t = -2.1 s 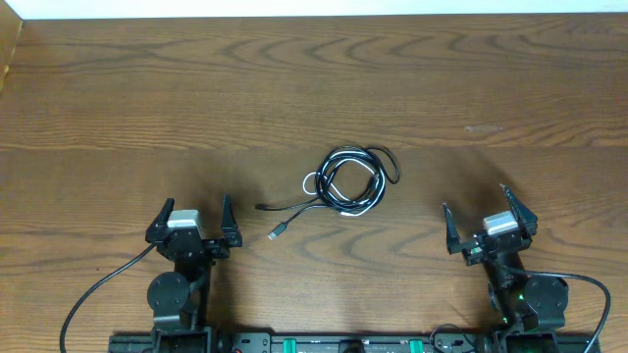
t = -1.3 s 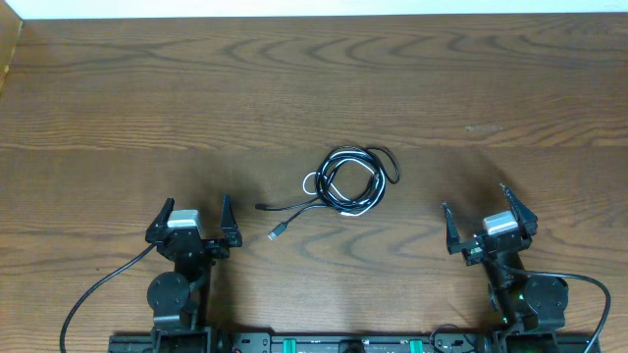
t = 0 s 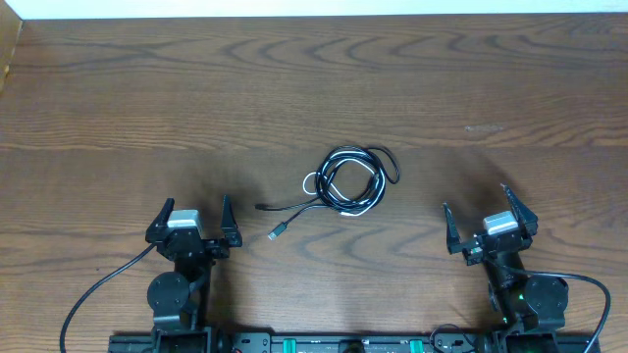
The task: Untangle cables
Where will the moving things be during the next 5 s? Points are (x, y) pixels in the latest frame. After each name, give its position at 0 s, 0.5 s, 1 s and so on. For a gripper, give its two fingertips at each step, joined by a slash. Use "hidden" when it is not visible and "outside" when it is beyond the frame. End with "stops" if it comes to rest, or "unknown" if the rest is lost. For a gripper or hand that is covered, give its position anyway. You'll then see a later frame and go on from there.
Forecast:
robot's left gripper: (174, 197)/(227, 197) (201, 193)/(250, 204) (200, 149)/(252, 162) (211, 123)/(264, 152) (255, 141)/(294, 157) (317, 165)/(349, 193) (306, 160)/(341, 185) (305, 157)/(337, 179) (331, 186)/(349, 206) (360, 185)/(370, 211) (357, 184)/(366, 207)
robot's right gripper: (447, 207)/(501, 190) (446, 203)/(500, 187) (461, 184)/(520, 166) (459, 162)/(518, 142) (451, 163)/(505, 150) (442, 157)/(491, 151) (445, 165)/(495, 165) (388, 178)/(433, 165) (390, 166)/(437, 156) (391, 147)/(441, 137) (391, 153)/(441, 143)

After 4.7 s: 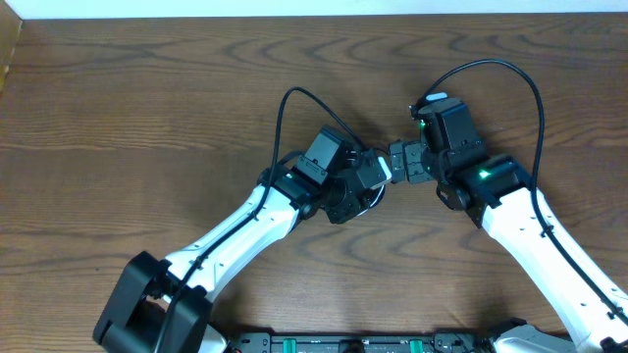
thick black cable: (345, 182) (345, 182) (345, 182) (345, 182) (345, 182) (345, 182) (345, 182) (351, 183) (357, 184) stops
thin black cable: (349, 181) (349, 181) (349, 181) (349, 181) (349, 181) (349, 181) (349, 181) (355, 184) (361, 186) stops
white cable: (345, 183) (345, 183) (345, 183) (345, 183) (345, 183) (346, 183) (347, 183) (357, 183) (367, 183) stops
robot's left gripper: (359, 179)/(370, 205) (359, 181)/(368, 203) (360, 184)/(368, 203) (357, 180)/(364, 195) (359, 186)/(365, 201) (361, 195)/(362, 197) (364, 187)/(364, 188) (366, 156)/(367, 157) (358, 153)/(359, 155) (346, 170)/(356, 193) (349, 164)/(359, 185)
robot's right gripper: (393, 151)/(444, 142) (391, 154)/(441, 144) (392, 157)/(442, 147) (393, 160)/(443, 150) (393, 161)/(443, 150) (393, 161)/(443, 150) (393, 161)/(443, 150) (392, 156)/(443, 146) (395, 155)/(446, 146) (410, 145)/(465, 140) (427, 142)/(484, 140)

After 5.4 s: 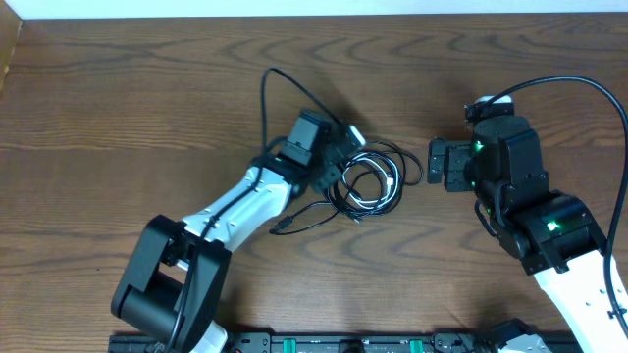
thick black cable: (359, 184) (359, 184) (360, 185) (361, 186) (362, 186) (362, 186) (362, 186) (362, 186) (357, 178) (357, 150) (357, 121)
thin black cable: (363, 186) (363, 186) (364, 188) (365, 189) (366, 189) (366, 189) (366, 190) (366, 190) (365, 176) (365, 168) (364, 159)
white cable: (370, 182) (370, 182) (371, 182) (373, 183) (374, 184) (374, 184) (374, 184) (375, 184) (371, 173) (368, 166) (366, 159)
robot's left gripper: (328, 146)/(340, 163) (324, 147)/(337, 161) (329, 161)/(341, 175) (333, 165)/(346, 180) (342, 175)/(350, 186) (341, 178)/(350, 188) (344, 182)/(347, 186) (345, 183)/(346, 185) (344, 156)/(345, 158) (348, 122)/(350, 123) (336, 86)/(338, 87)

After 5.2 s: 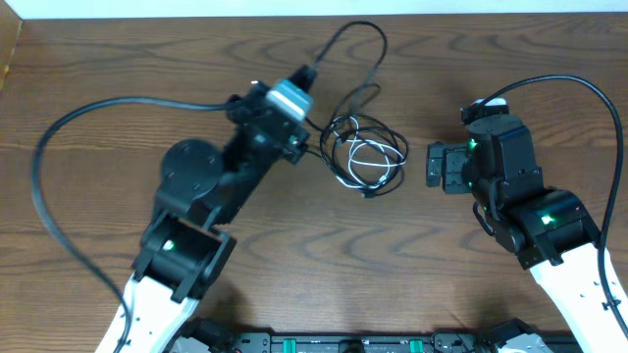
thick black cable: (357, 110) (343, 114) (329, 118) (342, 100) (363, 103) (354, 91) (326, 83) (334, 87) (337, 90) (333, 91) (332, 92)
thin black cable: (364, 155) (333, 185) (302, 216) (321, 206) (331, 212) (327, 206) (320, 198) (320, 199) (324, 207) (328, 224) (327, 224)
white cable: (365, 157) (330, 193) (294, 228) (314, 217) (315, 225) (305, 226) stops
robot's left gripper: (308, 72)/(311, 73) (263, 63)/(266, 65) (289, 54)/(292, 55) (303, 29)/(306, 32) outside outside outside outside stops
robot's right gripper: (432, 149)/(490, 146) (432, 147)/(490, 145) (418, 135)/(473, 132) (411, 140)/(465, 135) (400, 148)/(453, 140) (394, 161)/(446, 151) (374, 173)/(424, 158) (361, 164)/(411, 146) (360, 182)/(410, 161) (342, 200)/(387, 176) (361, 187)/(361, 187)

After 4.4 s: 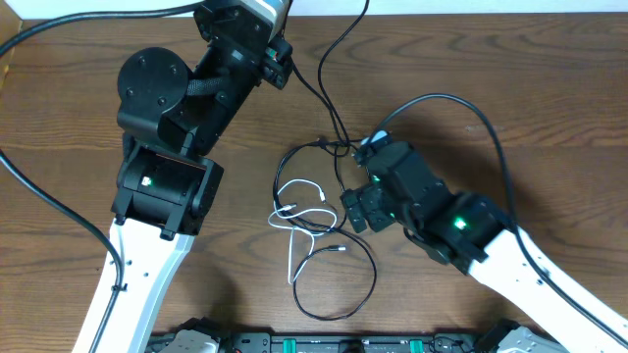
thick black cable: (334, 90) (332, 92) (339, 92) (355, 96) (378, 116) (377, 138) (377, 161) (376, 177) (373, 174) stops
thin black cable: (328, 224) (327, 224) (339, 217) (363, 208) (392, 204) (396, 207) (399, 209) (403, 212) (407, 217) (416, 221) (416, 221)
white cable: (302, 223) (302, 223) (304, 220) (311, 214) (332, 205) (336, 204) (340, 203) stops
robot's left gripper: outside outside outside outside outside (298, 33)/(300, 34) (301, 91)/(303, 93) (286, 82)/(323, 116) (279, 134)/(314, 166) (293, 175)/(317, 215) (239, 82)/(290, 116)
robot's right gripper: (344, 198)/(390, 174) (359, 189)/(362, 187) (372, 177)/(372, 177) (478, 138)/(478, 138) (537, 141)/(537, 141) (547, 144)/(547, 144) (544, 144)/(544, 144) (540, 144)/(540, 144) (509, 138)/(554, 150) (476, 145)/(538, 155) (386, 196)/(437, 180)

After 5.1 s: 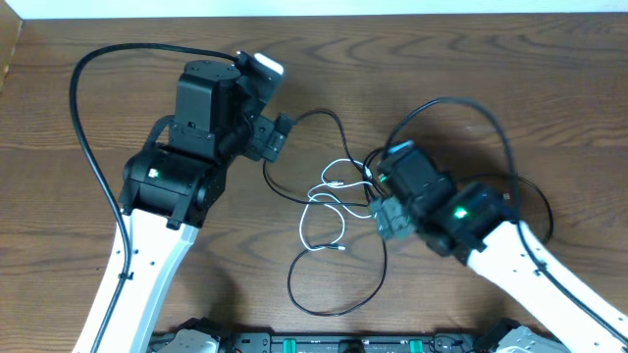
robot's left gripper: (230, 82)/(283, 113) (215, 82)/(270, 110) stops
robot's right gripper: (380, 211)/(429, 190) (364, 259)/(404, 226) (348, 260)/(381, 232) (355, 228)/(375, 214) (364, 187)/(391, 175) (361, 185)/(388, 172) (356, 187)/(381, 175) (354, 195)/(379, 182) (347, 184)/(372, 169) (338, 184)/(362, 166) (344, 190)/(358, 178)

